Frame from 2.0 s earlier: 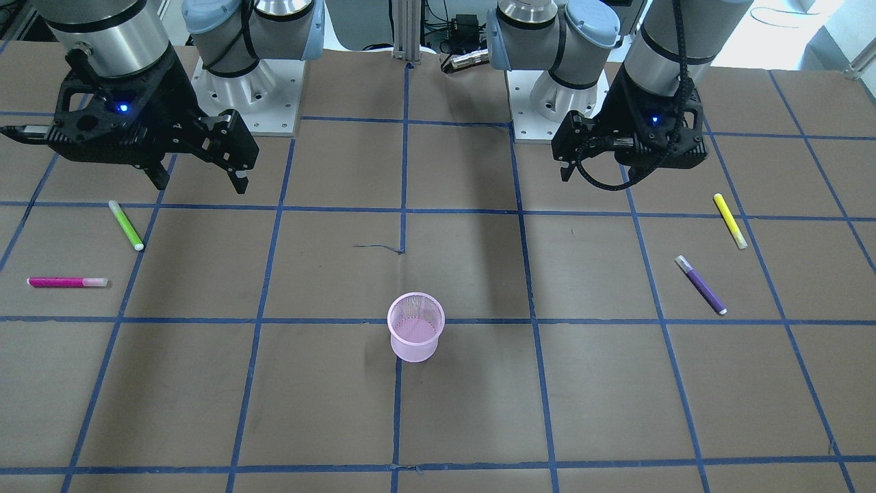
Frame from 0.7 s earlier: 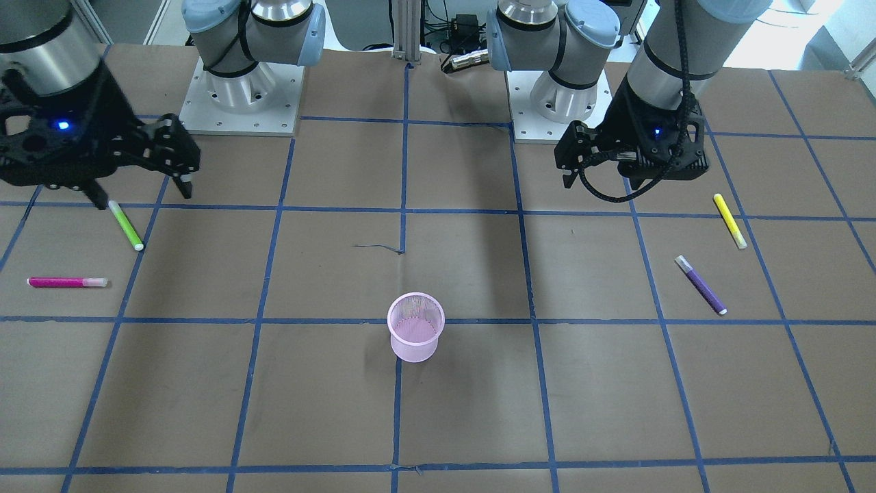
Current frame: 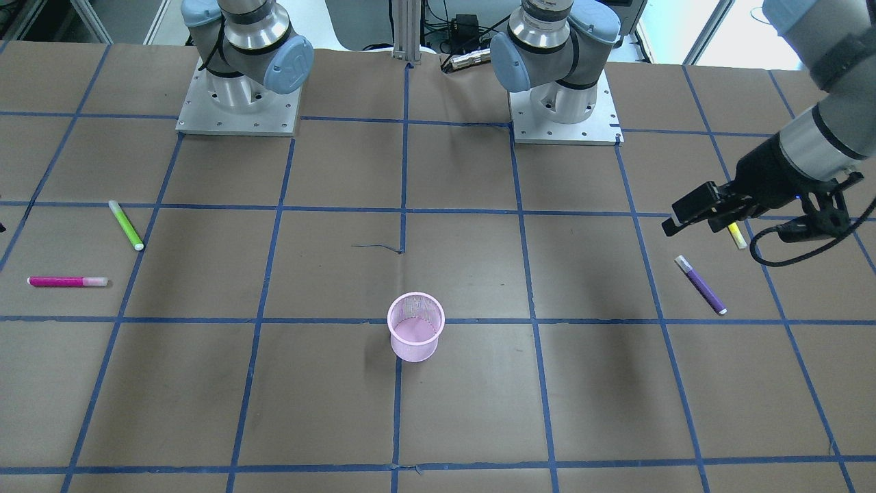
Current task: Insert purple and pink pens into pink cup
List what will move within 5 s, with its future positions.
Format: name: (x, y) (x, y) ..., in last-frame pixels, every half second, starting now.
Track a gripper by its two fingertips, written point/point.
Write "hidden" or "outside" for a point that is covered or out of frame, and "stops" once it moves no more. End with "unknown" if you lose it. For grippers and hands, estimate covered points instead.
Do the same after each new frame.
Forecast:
pink pen: (67, 282) (67, 282) (67, 282) (67, 282) (67, 282) (67, 282) (67, 282) (57, 284) (46, 285) (67, 285) (173, 279)
purple pen: (701, 285) (701, 285) (701, 285) (701, 285) (701, 285) (701, 285) (701, 285) (700, 285) (700, 286) (688, 287) (645, 288)
robot's left gripper: (706, 228)/(664, 231) (727, 245)/(692, 250) (735, 260)/(706, 270) (729, 275)/(705, 292) (728, 280)/(706, 301) (719, 283)/(705, 298) (719, 285)/(705, 299) (711, 292)/(707, 296) (716, 295)/(711, 299) (707, 295)/(699, 298) (669, 288)/(660, 292)
robot's right gripper: (2, 229)/outside (4, 247)/outside (32, 264)/(12, 306) (52, 257)/(41, 298) (55, 259)/(46, 298) (55, 267)/(48, 298) (51, 275)/(46, 299) (42, 285)/(40, 294) outside (16, 272)/(10, 282) (139, 251)/(132, 261)

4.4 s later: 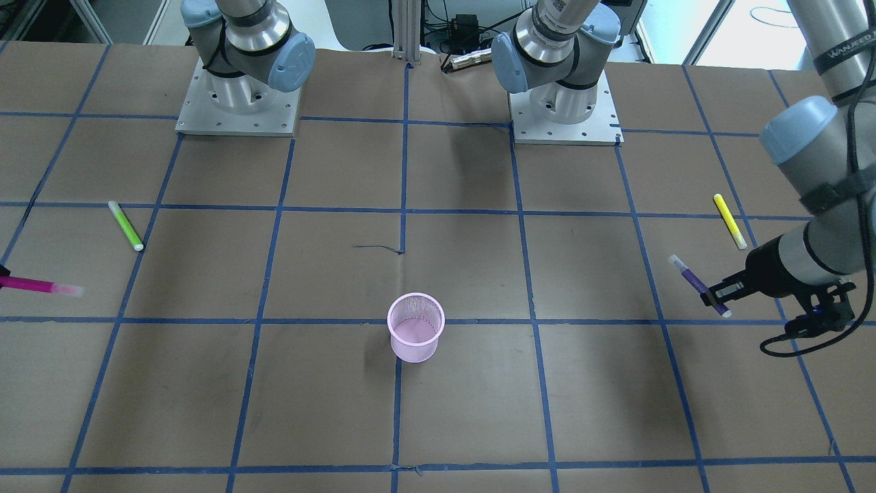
pink pen: (38, 286) (144, 281) (250, 275) (336, 283) (394, 300) (400, 309) (405, 316) (408, 321) stops
purple pen: (699, 286) (657, 287) (615, 288) (592, 291) (583, 294) (567, 294) (553, 295) (542, 295) (517, 303) (484, 315) (451, 326)
robot's left gripper: (711, 296)/(704, 299) (685, 289)/(676, 292) (621, 292)/(611, 295) (600, 296)/(590, 299) (592, 300)/(583, 303) (587, 299)/(577, 302) (565, 305)/(555, 308) (554, 302)/(544, 305) (528, 301)/(518, 304) (490, 314)/(480, 318) (462, 330)/(452, 335)
robot's right gripper: outside (102, 255)/(95, 266) (234, 243)/(228, 252) (313, 260)/(307, 269) (368, 279)/(363, 287) (373, 286)/(369, 294) (379, 292)/(373, 305) (380, 277)/(360, 320) (341, 267)/(309, 311) (299, 237)/(244, 271) (297, 208)/(227, 222)

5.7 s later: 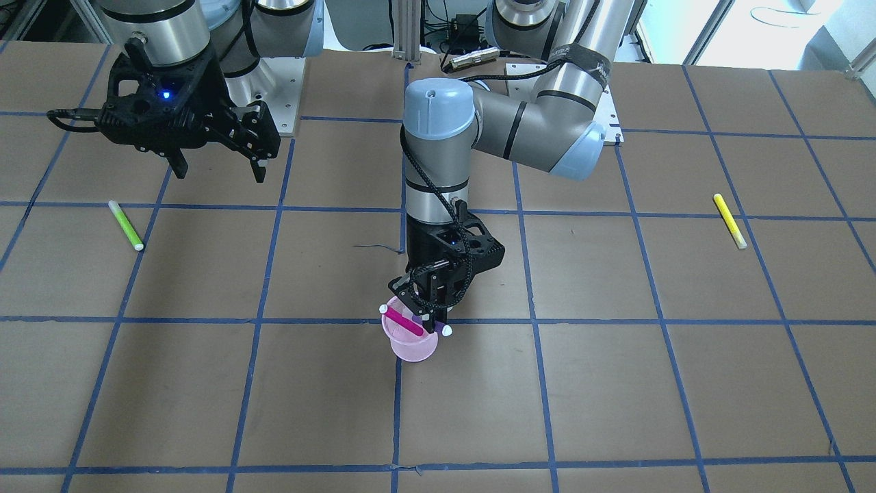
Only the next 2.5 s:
robot's left gripper: (439, 326)/(430, 330) (442, 322)/(431, 327) (455, 310)/(412, 329) (496, 301)/(443, 321) (560, 277)/(500, 285) (619, 249)/(561, 254)

